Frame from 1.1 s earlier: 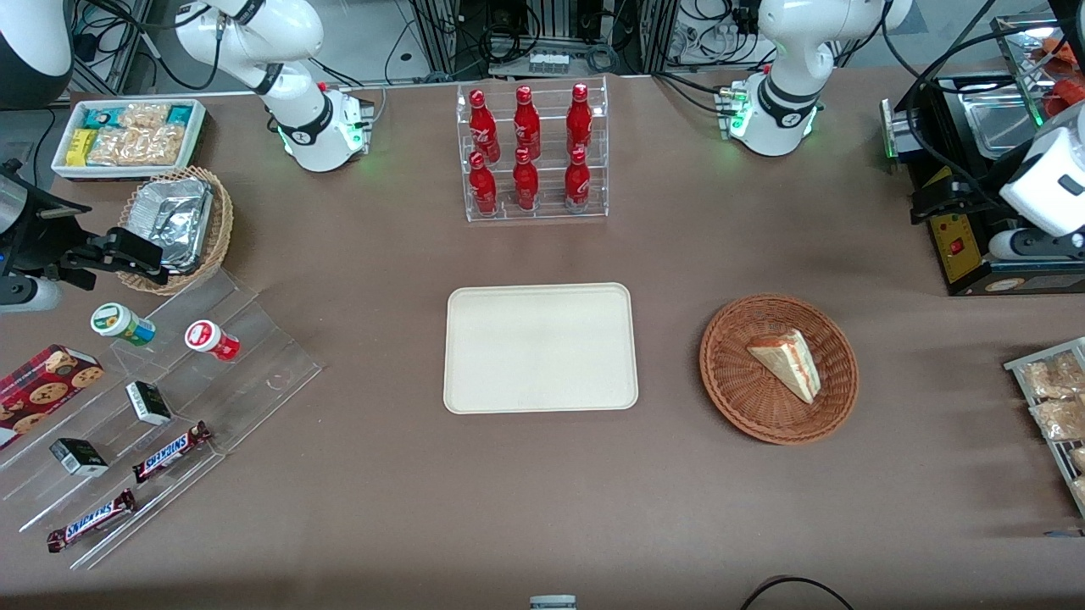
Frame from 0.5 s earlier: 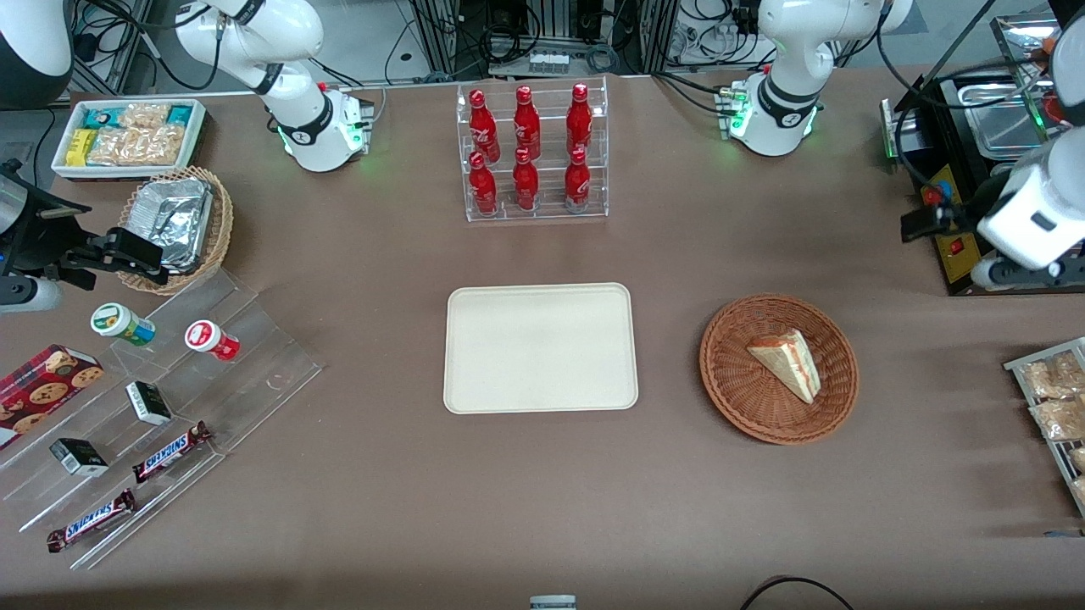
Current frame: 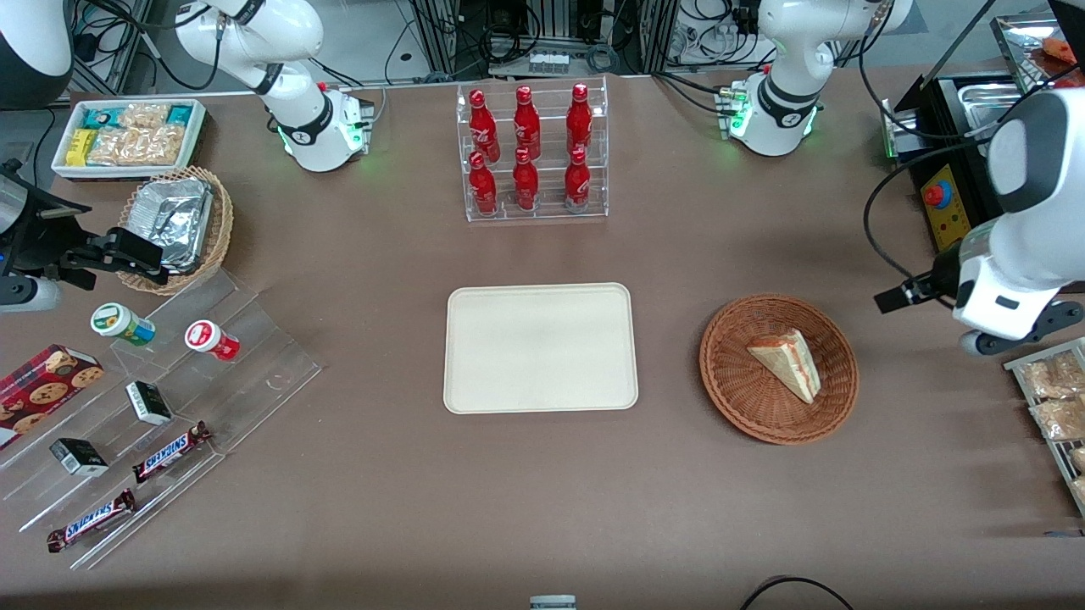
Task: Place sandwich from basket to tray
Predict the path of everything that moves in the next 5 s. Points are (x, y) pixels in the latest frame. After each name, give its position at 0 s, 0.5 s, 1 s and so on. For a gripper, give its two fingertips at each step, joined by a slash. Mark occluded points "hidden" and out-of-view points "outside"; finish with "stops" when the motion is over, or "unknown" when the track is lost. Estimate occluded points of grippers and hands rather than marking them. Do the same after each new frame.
triangular sandwich: (787, 363) (787, 363) (787, 363) (787, 363) (787, 363) (787, 363) (789, 360) (780, 348) (704, 336) (629, 327) (581, 323)
gripper: (881, 304)/(936, 281) (842, 342)/(881, 313) (811, 358)/(843, 325) (789, 362)/(819, 331) (784, 359)/(814, 328) (780, 359)/(805, 332) (784, 353)/(792, 344) (787, 328)/(794, 324) (704, 304)/(712, 302) (612, 294)/(620, 293) (574, 295)/(581, 295)

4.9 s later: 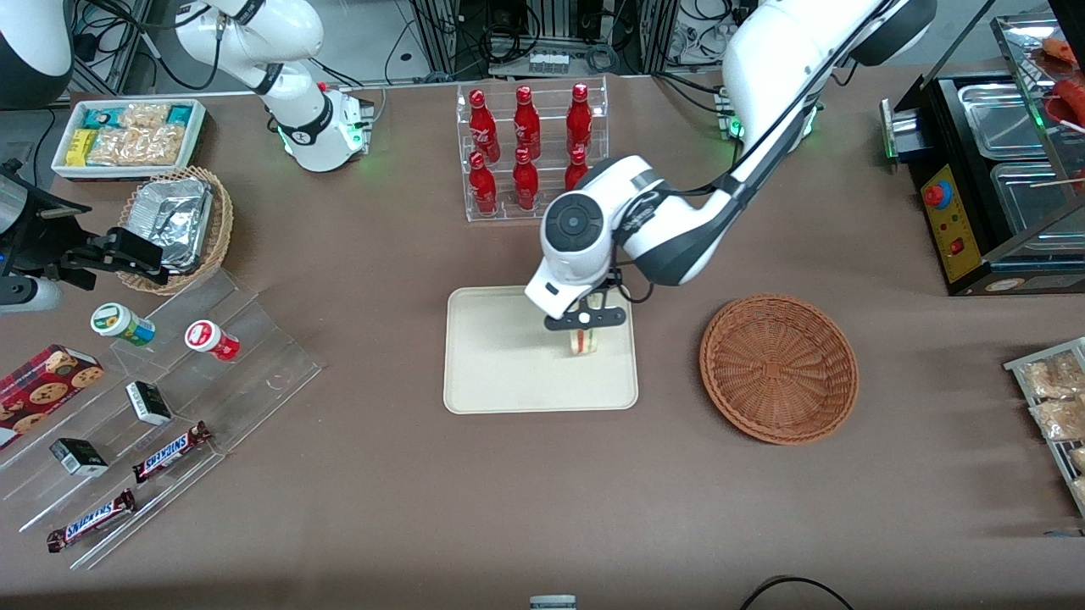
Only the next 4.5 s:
triangular sandwich: (583, 322) (572, 326) (567, 330) (562, 333) stops
gripper: (579, 295)/(586, 294) (571, 303)/(578, 302) (564, 308)/(571, 308) (560, 313)/(567, 313) (554, 315)/(573, 313) (544, 324)/(591, 315) (634, 299)/(688, 277) (737, 269)/(800, 248) (836, 246)/(906, 233) (938, 223)/(1010, 218)

